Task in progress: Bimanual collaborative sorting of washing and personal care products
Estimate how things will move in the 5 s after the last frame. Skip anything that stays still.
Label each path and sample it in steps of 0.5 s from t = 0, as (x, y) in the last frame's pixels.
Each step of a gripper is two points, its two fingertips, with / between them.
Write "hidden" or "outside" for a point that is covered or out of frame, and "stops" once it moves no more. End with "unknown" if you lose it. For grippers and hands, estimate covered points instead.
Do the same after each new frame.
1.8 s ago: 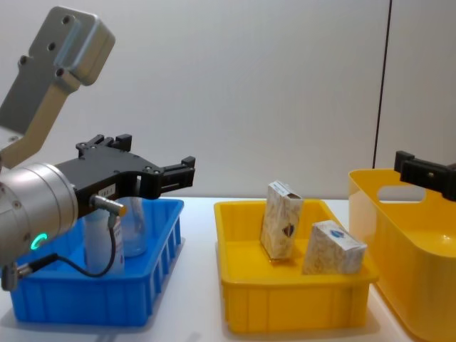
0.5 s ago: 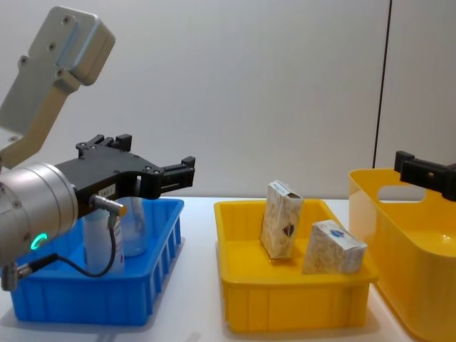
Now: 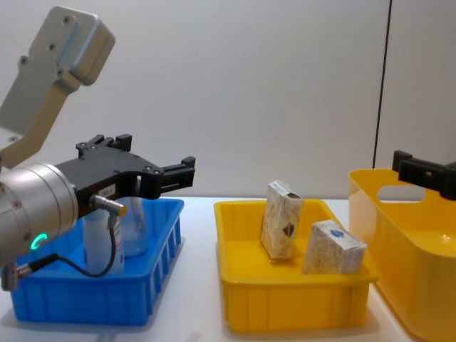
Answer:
beige patterned soap box: (332, 259) (332, 259) (332, 259) (332, 259) (332, 259) (332, 259) (332, 259) (331, 259) (332, 254) (339, 222) (345, 166)
right gripper: (398, 161)/(455, 152) (370, 157)/(432, 149) (339, 165)/(387, 160) (313, 176)/(348, 173) (307, 196)/(338, 189) (305, 213)/(334, 202) (301, 223)/(329, 211) (306, 230)/(326, 218) (316, 229)/(328, 219) (323, 195)/(335, 186) (331, 138)/(343, 130)

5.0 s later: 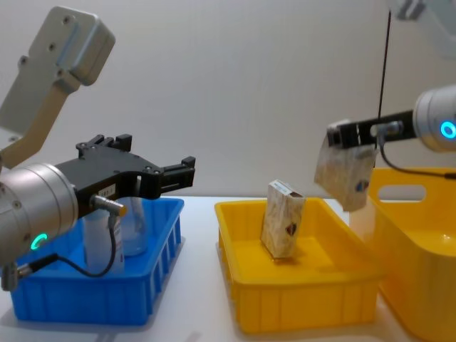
beige patterned soap box: (345, 166) (395, 107) hidden (453, 251) hidden hidden hidden hidden hidden hidden hidden
left gripper: (125, 144)/(190, 170) (125, 144)/(190, 170) (125, 144)/(190, 170) (125, 144)/(190, 170) (125, 144)/(190, 170) (116, 147)/(180, 171) (90, 152)/(155, 172) (65, 163)/(130, 175) (47, 178)/(111, 182) (63, 197)/(117, 195) (88, 201)/(117, 202)
right gripper: (331, 138)/(343, 130) (377, 80)/(392, 75) outside outside outside outside outside outside outside outside outside

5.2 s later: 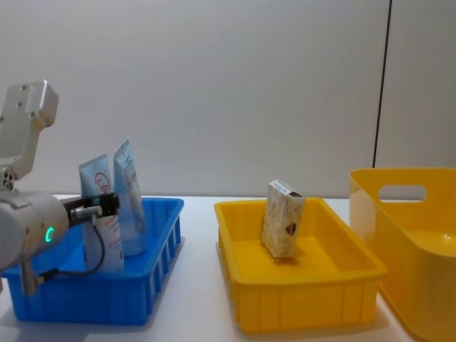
blue-white tube with red logo: (102, 224) (96, 213) (94, 193) (113, 159) (157, 120) (211, 89) (258, 62) (276, 57) (286, 53) stops
left gripper: (98, 200)/(114, 203) (92, 189)/(107, 191) (91, 170)/(106, 172) (109, 137)/(124, 138) (152, 98)/(167, 98) (207, 64)/(221, 64) (254, 35)/(268, 35) (271, 27)/(285, 26) (281, 21)/(296, 20) stops
right gripper: outside outside outside outside outside outside outside outside (371, 78)/(427, 51) (332, 86)/(384, 58) (297, 92)/(345, 64)

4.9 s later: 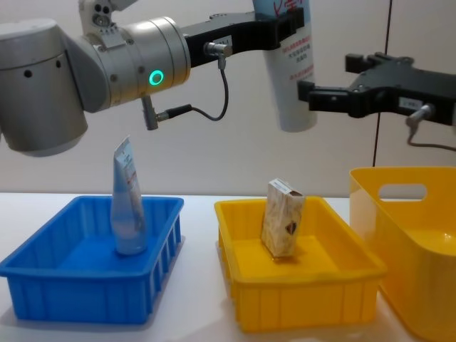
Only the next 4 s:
blue-white tube with red logo: (289, 52) (287, 53) (286, 53) (292, 48) (331, 44) (397, 50) (436, 53) hidden hidden
left gripper: (284, 20)/(299, 19) (284, 20)/(299, 19) (284, 20)/(300, 18) (269, 17)/(314, 18) (263, 16)/(320, 19) stops
right gripper: (301, 91)/(350, 63) (282, 94)/(325, 67) (265, 95)/(303, 71) (278, 83)/(295, 69) (319, 75)/(336, 63) (383, 81)/(402, 70) (422, 85)/(442, 74) outside outside

